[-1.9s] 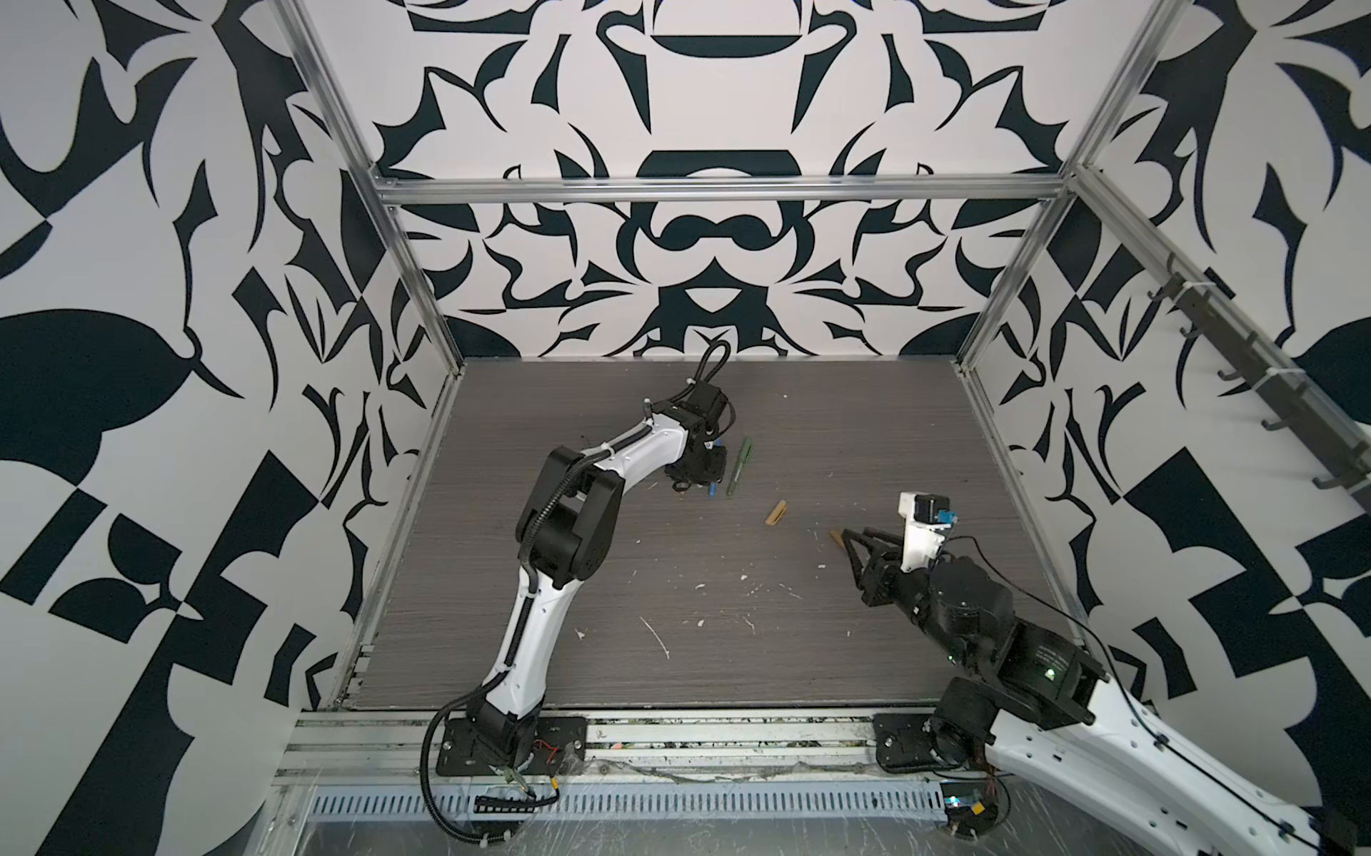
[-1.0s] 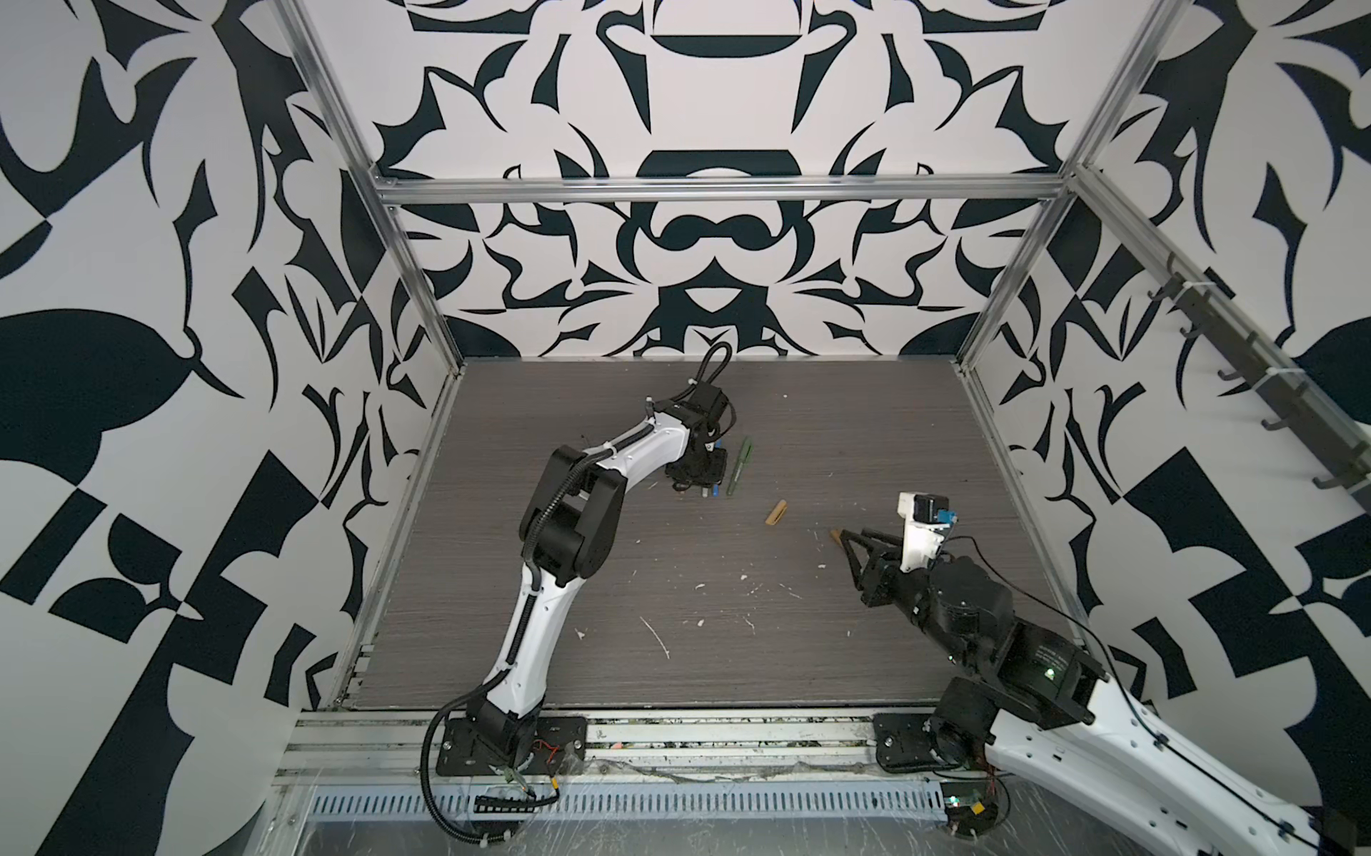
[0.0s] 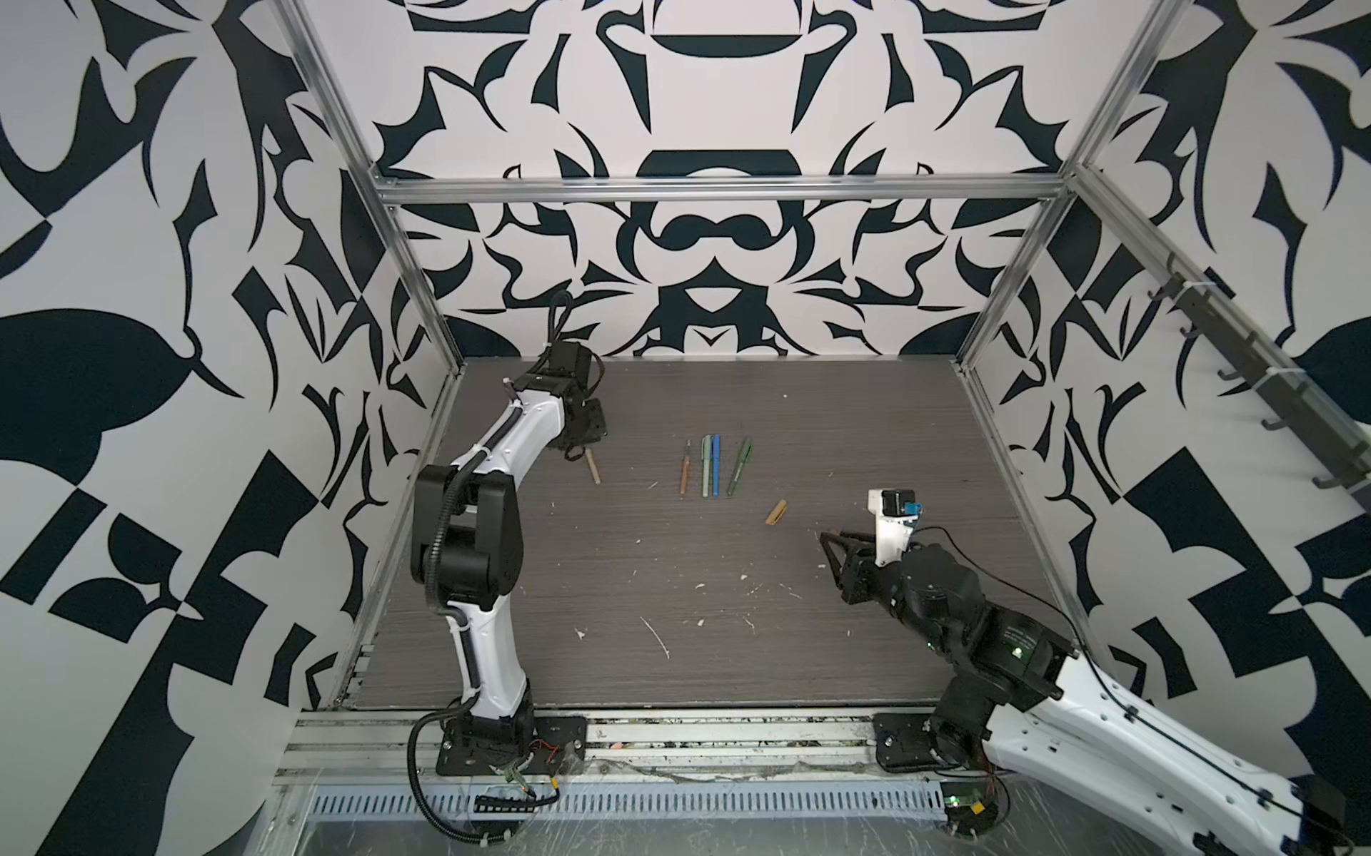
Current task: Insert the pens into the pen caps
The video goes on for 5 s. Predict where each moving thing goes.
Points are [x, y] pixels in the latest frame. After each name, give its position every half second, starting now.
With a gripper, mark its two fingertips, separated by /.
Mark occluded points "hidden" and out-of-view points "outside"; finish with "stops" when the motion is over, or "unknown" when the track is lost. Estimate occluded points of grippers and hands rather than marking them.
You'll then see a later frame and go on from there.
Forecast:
tan pen: [591, 458] [591, 458] [591, 460] [594, 467] [640, 490] [744, 520] [763, 528] [762, 526] [759, 525] [738, 523] [713, 531]
robot's left gripper: [579, 437]/[594, 433] [587, 466]/[600, 465] [589, 472]/[595, 471] [590, 473]/[594, 473] [637, 482]/[641, 482] [744, 547]/[747, 549] [758, 551]/[761, 554] [756, 552]/[761, 558] [758, 554]/[765, 563] [742, 550]/[746, 553] [710, 551]/[714, 555]
robot's right gripper: [820, 538]/[838, 536] [814, 544]/[832, 541] [814, 545]/[832, 542] [812, 547]/[828, 544] [808, 543]/[825, 541] [782, 534]/[804, 530] [757, 525]/[779, 522] [750, 516]/[754, 515] [744, 516]/[748, 516] [754, 517]/[771, 516] [793, 501]/[818, 501]

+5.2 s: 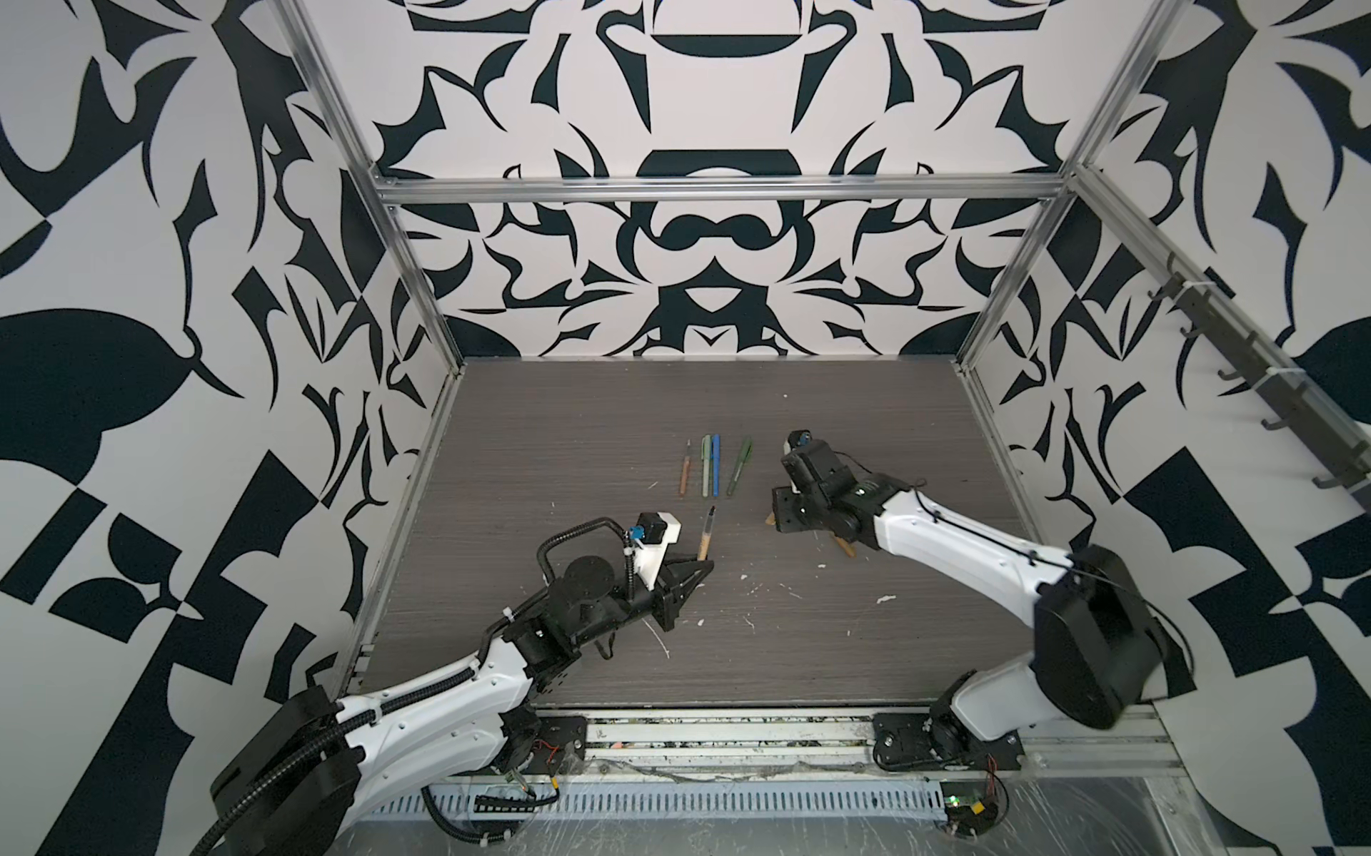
tan pen: [705, 537] [705, 540] [707, 542] [711, 544] [718, 541] [727, 541] [737, 541] [737, 541] [732, 538] [739, 537] [753, 533]
tan pen cap: [775, 511] hidden hidden [778, 507] [778, 507] [778, 507] [778, 507] [778, 507] [788, 491] [790, 476] [777, 476]
robot's left gripper: [709, 561]/[712, 565] [709, 563]/[712, 568] [712, 568]/[715, 572] [715, 571]/[718, 575] [720, 568]/[723, 572] [732, 567]/[735, 571] [737, 570]/[740, 574] [737, 571]/[740, 574] [727, 560]/[730, 564] [742, 563]/[746, 566] [753, 561]/[756, 564]
robot's right gripper: [776, 507]/[803, 504] [762, 510]/[788, 504] [781, 526]/[806, 521] [784, 501]/[806, 499] [774, 488]/[788, 485] [770, 503]/[781, 499] [771, 509]/[780, 506] [771, 506]/[776, 505] [783, 496]/[788, 496] [787, 463]/[790, 462] [775, 467]/[778, 466]

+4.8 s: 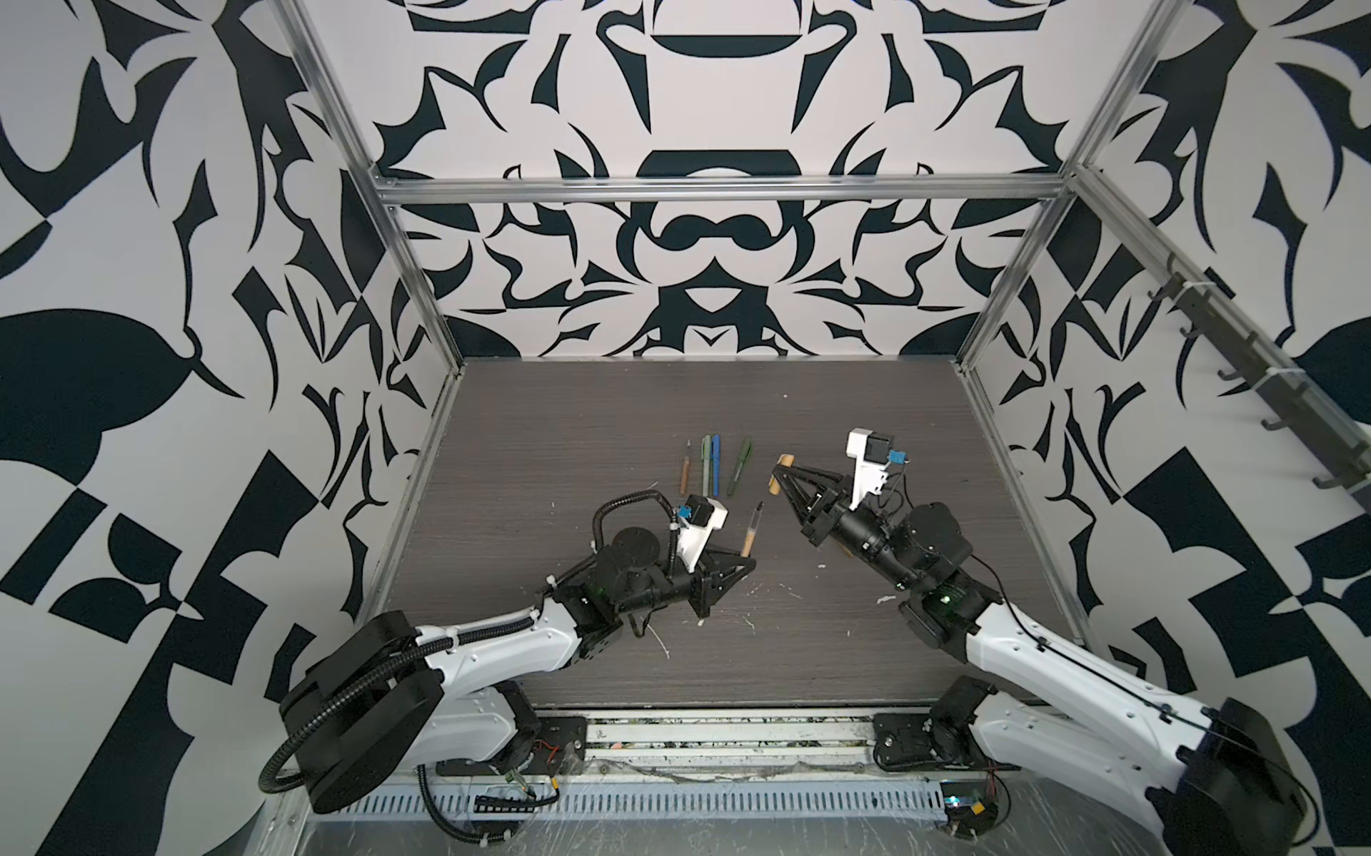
tan pen cap: [780, 475] [773, 477] [769, 486] [769, 491] [769, 494] [770, 495] [773, 497] [763, 505] [760, 505] [754, 499] [751, 495]
robot's left gripper: [751, 561]/[754, 565] [754, 563]/[757, 566] [755, 563]/[758, 566] [755, 562]/[759, 566] [756, 562]/[760, 565] [756, 561]/[759, 565] [757, 563]/[760, 566] [757, 561]/[760, 564] [754, 556]/[758, 559] [750, 546]/[753, 549] [752, 525]/[755, 529]
robot's right gripper: [778, 467]/[781, 465] [769, 471]/[773, 469] [767, 482]/[770, 480] [764, 488]/[767, 487] [765, 490]/[768, 488] [766, 489]/[768, 488] [771, 493]/[774, 491] [760, 500]/[763, 498] [757, 504]/[759, 502] [749, 496]/[752, 494] [749, 517]/[756, 512]

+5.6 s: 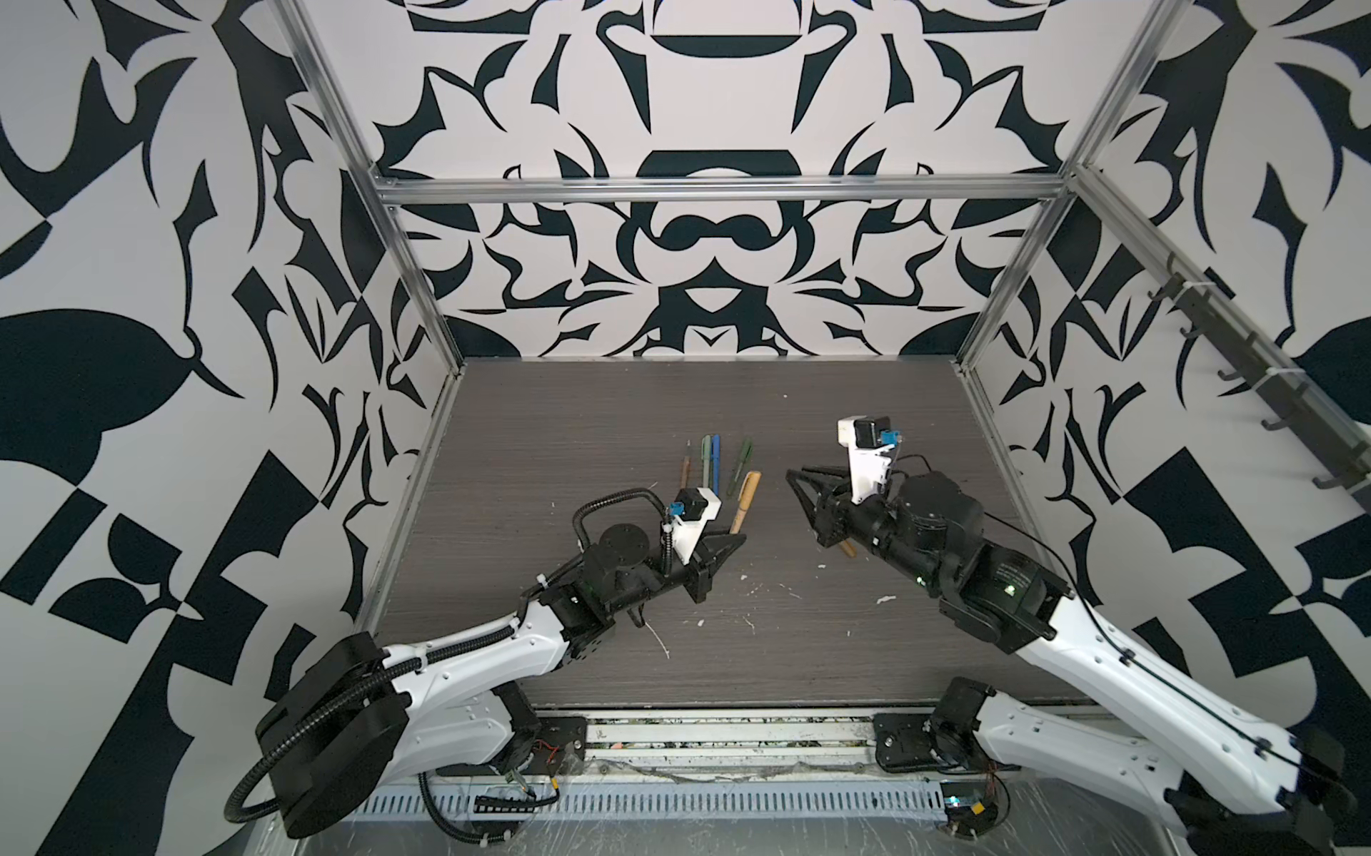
tan pen: [739, 511] [737, 515] [735, 517] [734, 516] [733, 518] [733, 518] [733, 519] [730, 519] [716, 505] [675, 445] [669, 457]
tan pen cap: [748, 490] [746, 492] [745, 496] [743, 495] [741, 496] [741, 495] [741, 497] [738, 498] [720, 481] [677, 424] [671, 436]
robot's left gripper: [740, 532]/[743, 536] [737, 534]/[740, 538] [734, 538]/[738, 543] [734, 538]/[738, 542] [733, 539]/[737, 543] [731, 537]/[735, 541] [729, 535]/[733, 539] [727, 542]/[731, 545] [713, 530]/[717, 533] [677, 474]/[681, 474] [665, 479]/[669, 479]
robot's right gripper: [789, 473]/[802, 468] [789, 483]/[804, 479] [758, 482]/[776, 476] [753, 471]/[768, 465] [741, 472]/[745, 471] [741, 473]/[745, 471] [744, 478]/[748, 477] [746, 480]/[749, 479] [772, 470]/[788, 465] [833, 525]/[849, 524] [847, 535]/[864, 534]

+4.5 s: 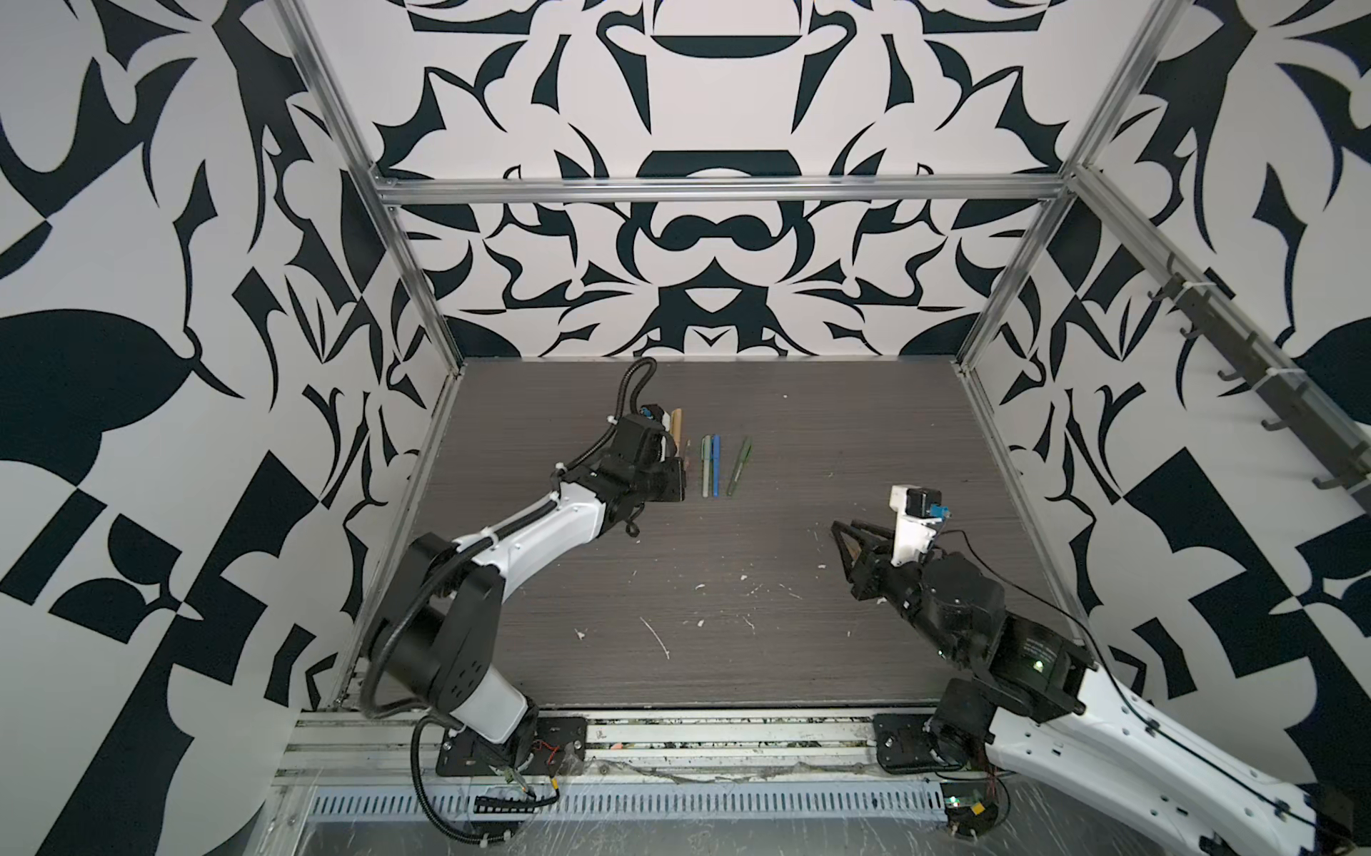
tan pen: [675, 445] [669, 457] [663, 470] stops
tan pen cap: [677, 424] [671, 436] [666, 448] [664, 452] hidden hidden hidden hidden [664, 452] stops
orange-brown pen: [685, 469] [685, 469] [685, 469] [685, 469] [685, 469] [685, 469] [685, 469] hidden [739, 499] [763, 508] [763, 509]
robot's left gripper: [677, 474]/[681, 474] [665, 479]/[669, 479] [658, 480]/[668, 481] [652, 462]/[670, 463] [678, 476]/[692, 478] [678, 480]/[687, 482] [677, 480]/[681, 481] [691, 456]/[696, 457] [728, 526]/[732, 529] [751, 532]/[754, 536] [750, 535]/[753, 539]
robot's right gripper: [833, 525]/[849, 524] [847, 535]/[864, 534] [844, 538]/[862, 537] [830, 541]/[848, 539] [824, 541]/[842, 539] [827, 541]/[845, 539] [826, 542]/[845, 541] [823, 542]/[841, 541] [794, 533]/[814, 528] [766, 515]/[789, 508] [757, 496]/[775, 493]

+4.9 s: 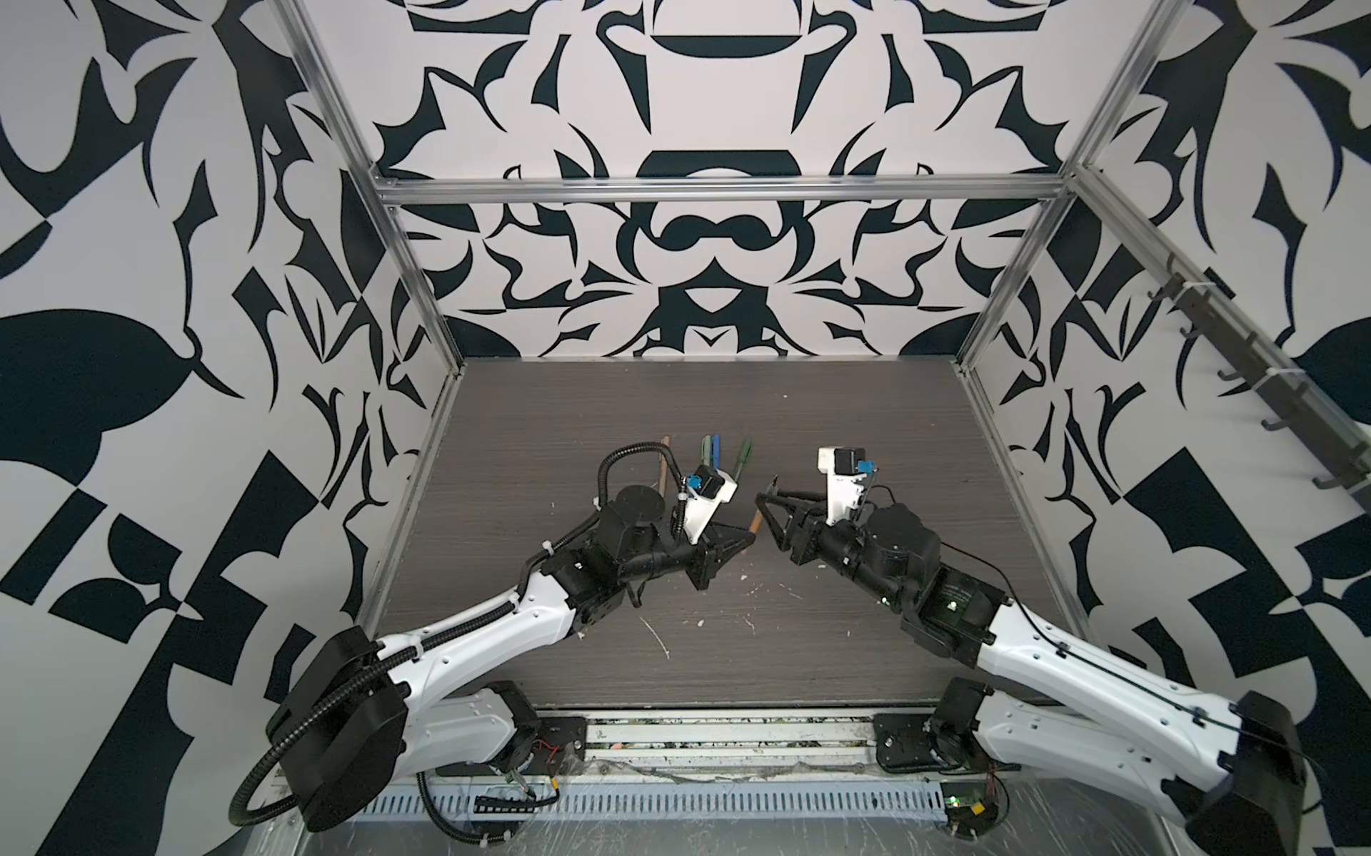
orange-brown pen: [763, 509] [763, 509] [760, 509] [757, 507] [746, 504] [711, 497] [708, 498] [708, 500] [714, 502] [722, 501] [727, 502]
robot's left gripper: [750, 535]/[753, 538] [751, 536]/[754, 540] [748, 531]/[759, 544] [755, 538]/[759, 542] [745, 534]/[748, 538] [712, 524]/[716, 527] [709, 526]/[714, 529] [713, 526]/[717, 529] [715, 534]/[719, 537] stops
robot's right gripper: [758, 497]/[777, 493] [758, 493]/[761, 492] [756, 493]/[759, 493] [753, 492]/[756, 492] [750, 500]/[764, 498] [780, 520]/[796, 521] [781, 538]/[800, 538] [812, 507]/[837, 510] [804, 520]/[827, 525] [815, 553]/[838, 559] [829, 548]/[846, 551]

